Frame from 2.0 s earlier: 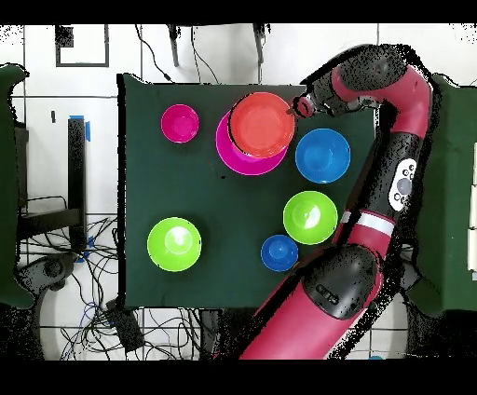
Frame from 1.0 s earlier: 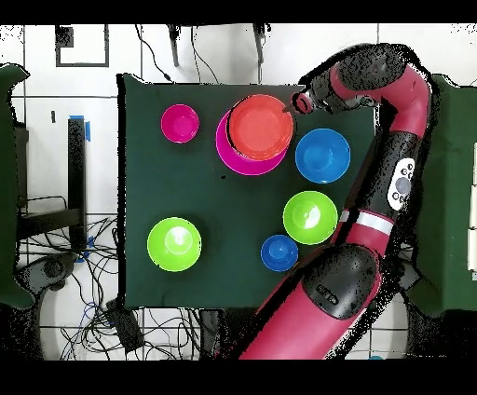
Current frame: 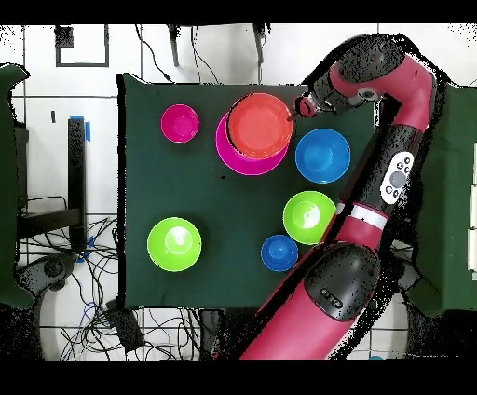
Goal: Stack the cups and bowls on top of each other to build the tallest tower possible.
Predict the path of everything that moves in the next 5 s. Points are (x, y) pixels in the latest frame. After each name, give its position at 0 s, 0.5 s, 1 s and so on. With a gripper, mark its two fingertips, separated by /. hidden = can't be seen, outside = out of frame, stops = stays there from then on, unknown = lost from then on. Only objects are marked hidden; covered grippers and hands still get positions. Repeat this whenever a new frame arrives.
gripper: (288, 113)/(298, 106) (291, 122)/(300, 116) (288, 114)/(298, 108) (295, 116)/(305, 107) (302, 138)/(315, 130) (278, 154)/(293, 147) (267, 171)/(282, 164) (270, 186)/(285, 180) (271, 190)/(286, 184) (273, 196)/(287, 190) (272, 197)/(287, 191)

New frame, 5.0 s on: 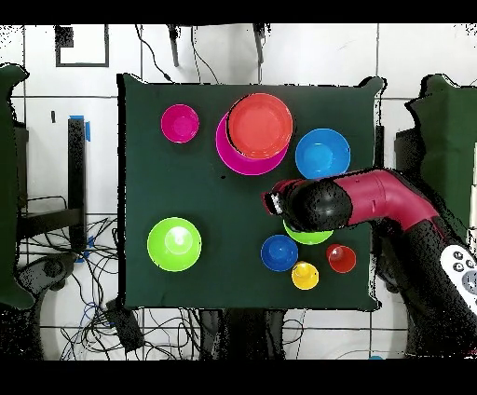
red cup: (341, 258) (341, 258) (341, 258) (341, 258) hidden (360, 288) (359, 300) (354, 303) (349, 305) stops
gripper: (272, 196)/(286, 191) (277, 200)/(291, 195) (289, 210)/(303, 206) (300, 225)/(314, 223) (319, 249)/(332, 250) (346, 286)/(359, 289) (349, 293)/(361, 296) (340, 296)/(352, 299) (335, 300)/(348, 303) (327, 295)/(341, 296) (315, 286)/(329, 287)

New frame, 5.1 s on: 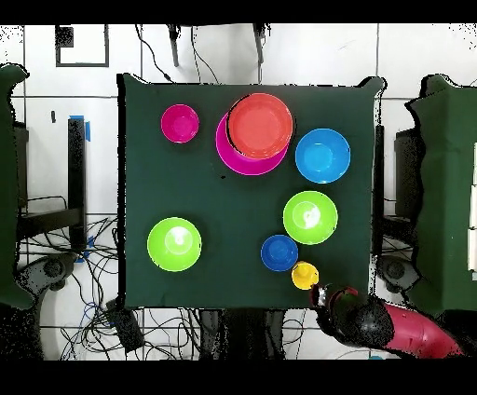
gripper: (314, 286)/(328, 287) (309, 280)/(323, 282) (306, 279)/(320, 280) (300, 275)/(314, 275) (292, 272)/(305, 273) (287, 273)/(300, 273) (286, 273)/(299, 273) (287, 272)/(300, 272) (288, 270)/(301, 271) stops

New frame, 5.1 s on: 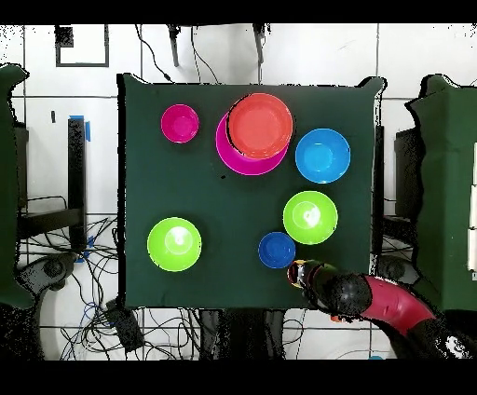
gripper: (291, 266)/(304, 267) (295, 261)/(308, 263) (294, 259)/(308, 260) (289, 258)/(302, 258) (291, 266)/(305, 267) (295, 275)/(309, 276) (293, 279)/(307, 280) (288, 286)/(302, 287) (275, 291)/(288, 291) (266, 297)/(279, 298) (262, 303)/(274, 303)

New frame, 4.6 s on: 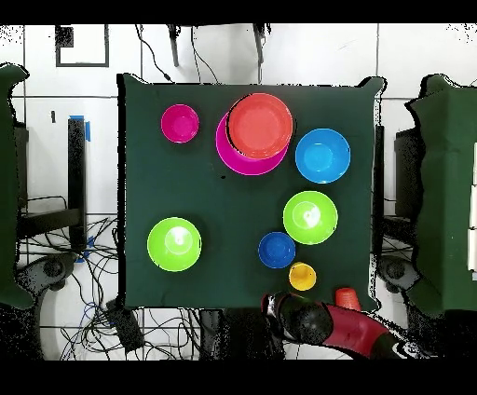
yellow cup: (303, 276) (303, 276) (303, 276) (303, 276) (303, 276) (303, 276) (303, 276) (304, 273) (315, 263) (330, 266) (341, 277)
gripper: (265, 299)/(278, 299) (261, 303)/(274, 303) (259, 302)/(271, 303) (259, 300)/(271, 301) (259, 300)/(271, 301) (259, 300)/(271, 301) (260, 299)/(272, 299) (271, 286)/(284, 287) (281, 274)/(294, 275) (281, 268)/(295, 269) (280, 266)/(293, 267)

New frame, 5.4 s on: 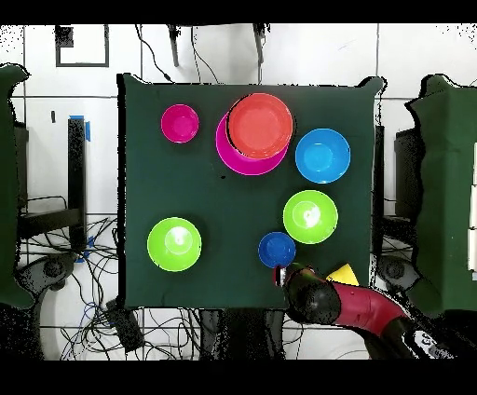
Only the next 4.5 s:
lime green bowl: (310, 217) (310, 217) (310, 217) (310, 217) (310, 217) (306, 215) (294, 209) (288, 204) stops
gripper: (279, 266)/(293, 266) (278, 268)/(292, 268) (278, 265)/(292, 266) (278, 250)/(291, 251) (278, 224)/(290, 225) (274, 203)/(286, 204) (271, 196)/(271, 196) (264, 192)/(264, 192) (260, 185)/(260, 185) (247, 182)/(247, 182)

